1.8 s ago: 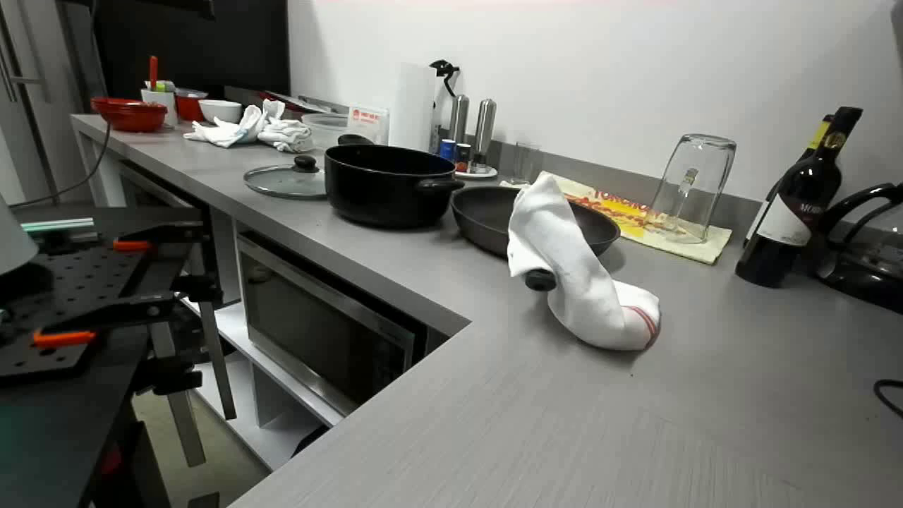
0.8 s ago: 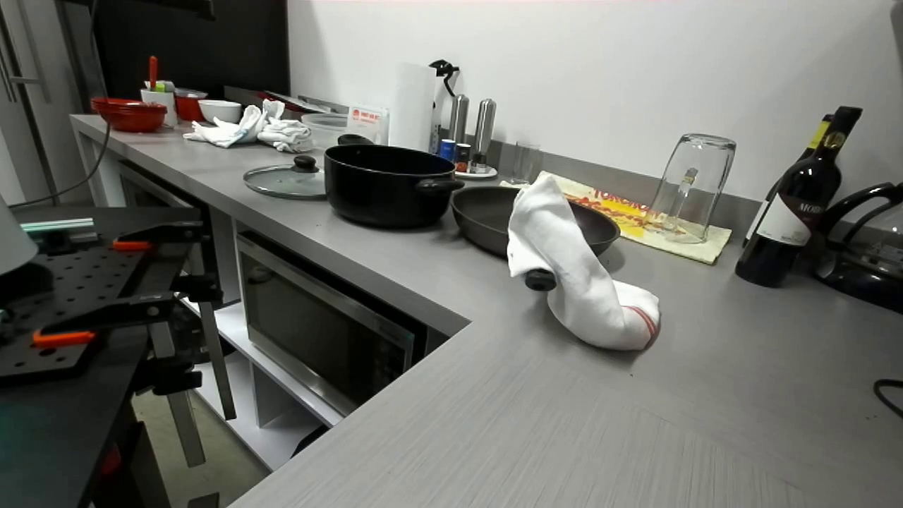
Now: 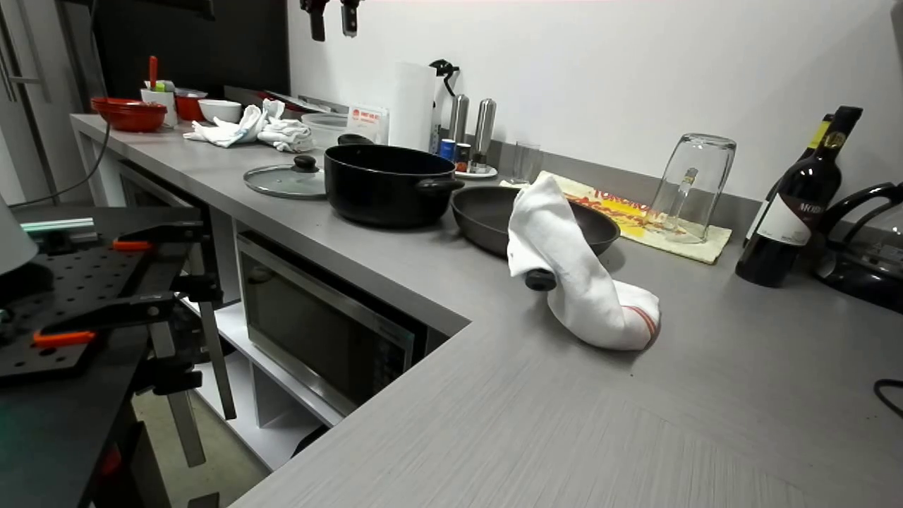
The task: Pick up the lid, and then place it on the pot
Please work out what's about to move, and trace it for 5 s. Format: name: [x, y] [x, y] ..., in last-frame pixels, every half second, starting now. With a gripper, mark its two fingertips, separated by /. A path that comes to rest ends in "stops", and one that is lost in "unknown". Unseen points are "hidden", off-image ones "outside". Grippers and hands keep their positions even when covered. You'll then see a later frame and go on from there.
glass lid with black knob: [303, 179] [303, 179] [303, 179] [303, 179] [303, 179] [303, 179] [300, 178] [295, 176] [290, 174] [284, 172] [277, 165]
gripper: [352, 36]/[323, 41] [341, 79]/[308, 76] [330, 110]/[298, 103] [322, 139]/[290, 129] [319, 152]/[287, 141] [315, 163]/[283, 151] [311, 167]/[286, 158] [309, 167]/[292, 160] [305, 166]/[288, 160] [293, 161]/[275, 155] [286, 154]/[268, 148]

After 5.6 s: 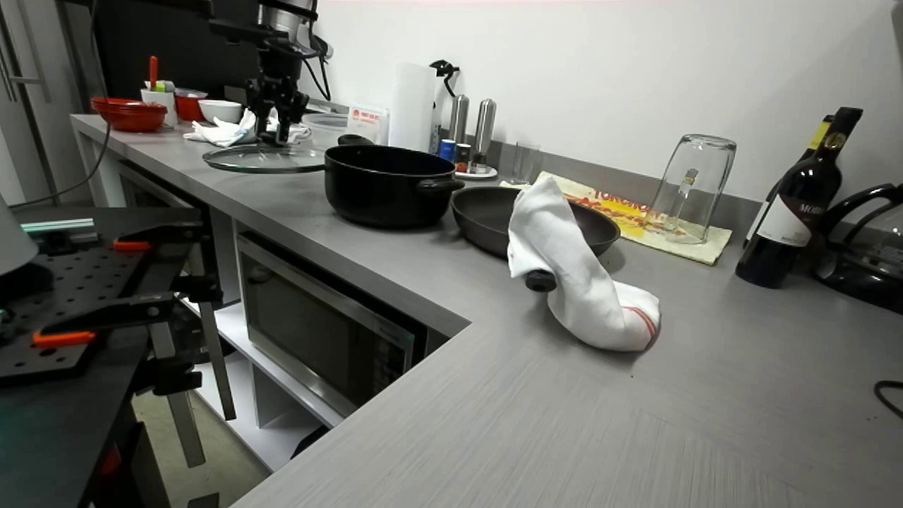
glass lid with black knob: [269, 157] [288, 140] [306, 124] [327, 109] [362, 101] [392, 120] [402, 135] [399, 147] [398, 152] [395, 153] [389, 151]
gripper: [281, 144]/[263, 139] [282, 126]/[265, 121] [297, 107]/[280, 103] [334, 92]/[318, 90] [369, 84]/[354, 82] [400, 104]/[385, 101] [409, 121]/[394, 116] [409, 134]/[394, 129] [407, 139]/[392, 133] [407, 139]/[391, 133] [399, 138]/[384, 132]

